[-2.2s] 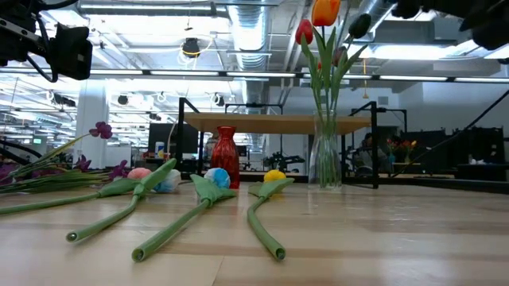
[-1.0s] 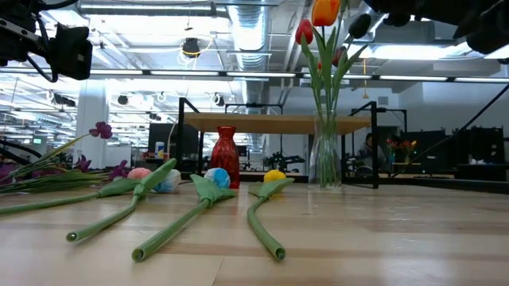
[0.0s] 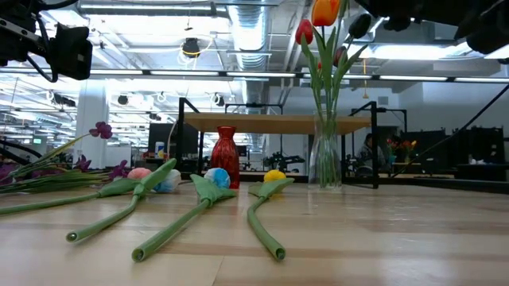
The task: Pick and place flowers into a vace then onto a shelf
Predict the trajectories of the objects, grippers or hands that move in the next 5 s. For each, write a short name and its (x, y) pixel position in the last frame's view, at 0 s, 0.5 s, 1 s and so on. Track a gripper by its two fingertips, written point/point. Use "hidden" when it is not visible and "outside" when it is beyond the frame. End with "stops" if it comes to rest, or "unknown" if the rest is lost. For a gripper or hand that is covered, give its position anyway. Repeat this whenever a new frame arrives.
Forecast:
dark purple tulip: (337, 43) (337, 44) (336, 46) (336, 48) (336, 65) (338, 79) stops
dark purple tulip: (337, 84) (337, 84) (337, 84) (337, 84) (336, 91) (334, 100) stops
robot's right gripper: outside outside outside outside outside/(340, 5) outside/(339, 5) outside outside outside (306, 35)/(307, 59) (298, 90)/(303, 109)

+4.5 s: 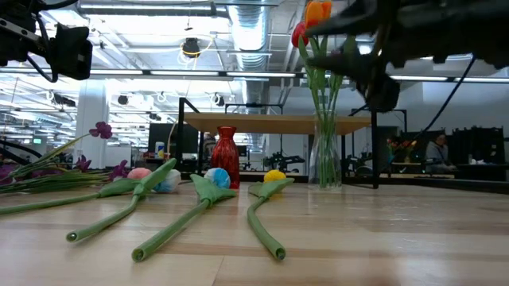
yellow tulip: (262, 203) (262, 203) (262, 203) (262, 203) (262, 203) (262, 203) (262, 203) (262, 203) (258, 202) (250, 202) (249, 202)
robot's right gripper: (306, 35)/(307, 59) (298, 90)/(303, 109) (305, 115)/(312, 131) (297, 117)/(306, 132) (286, 120)/(298, 134) (265, 146)/(278, 157) (252, 142)/(266, 152) (264, 157)/(279, 166) (263, 162)/(278, 170) (255, 193)/(270, 201) (278, 208)/(286, 211)

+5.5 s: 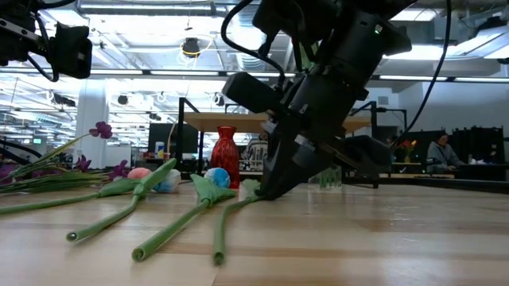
yellow tulip: (247, 203) (235, 204) (227, 204) (229, 204) (233, 205) (356, 202) (415, 187) (409, 162) (390, 120) (358, 73) (382, 10)
robot's right gripper: (274, 208)/(279, 210) (255, 199)/(268, 206) (245, 193)/(259, 201) (257, 198)/(258, 198) (281, 209)/(281, 209) (367, 187)/(367, 187) (404, 176)/(404, 176) (392, 145)/(392, 145) (367, 79)/(367, 79) (319, 4)/(319, 4) outside

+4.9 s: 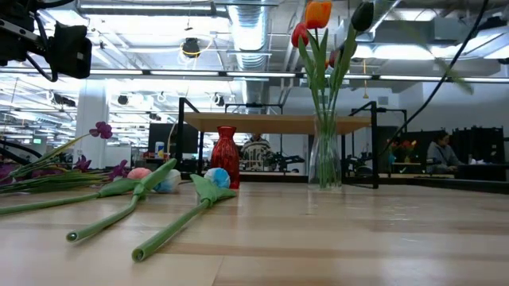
yellow tulip: (382, 10) hidden (391, 4) (390, 6) (387, 10) (380, 12) (368, 14) (356, 17) (344, 27) (340, 33) (338, 39)
robot's right gripper: outside outside outside outside outside outside outside outside outside (353, 3)/(353, 3) (344, 13)/(344, 13)

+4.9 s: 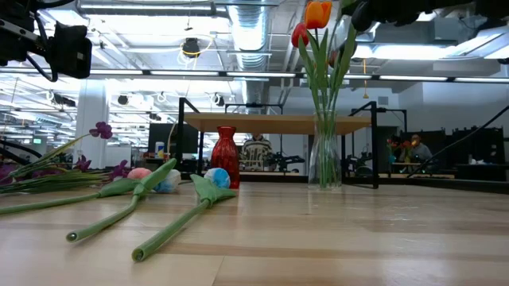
yellow tulip: (337, 40) (339, 38) (340, 37) (340, 38) (343, 37) (350, 34) (362, 33) (357, 37) (352, 46) (347, 55) (343, 64)
robot's right gripper: (345, 12)/(345, 12) (344, 16)/(344, 16) (353, 9)/(353, 9) (349, 13)/(349, 13) (350, 14)/(350, 14) (359, 9)/(359, 9) (380, 15)/(380, 15) (373, 17)/(373, 17) (361, 30)/(361, 30) (354, 40)/(354, 40) (351, 52)/(351, 52)

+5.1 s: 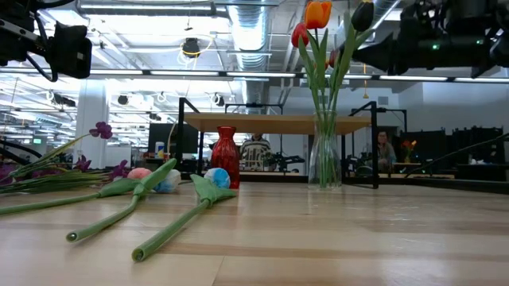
yellow tulip: (343, 65) (342, 68) (340, 71) (339, 74) (337, 77) (335, 83) (332, 89) (329, 94) stops
robot's right gripper: (351, 55)/(351, 55) (350, 60)/(350, 60) (350, 62)/(350, 62) (350, 67)/(350, 67) (348, 67)/(348, 67) (337, 78)/(337, 78) (338, 84)/(337, 86) (349, 83)/(347, 85) (366, 77)/(362, 82) (390, 73)/(380, 80) (383, 96)/(377, 102)

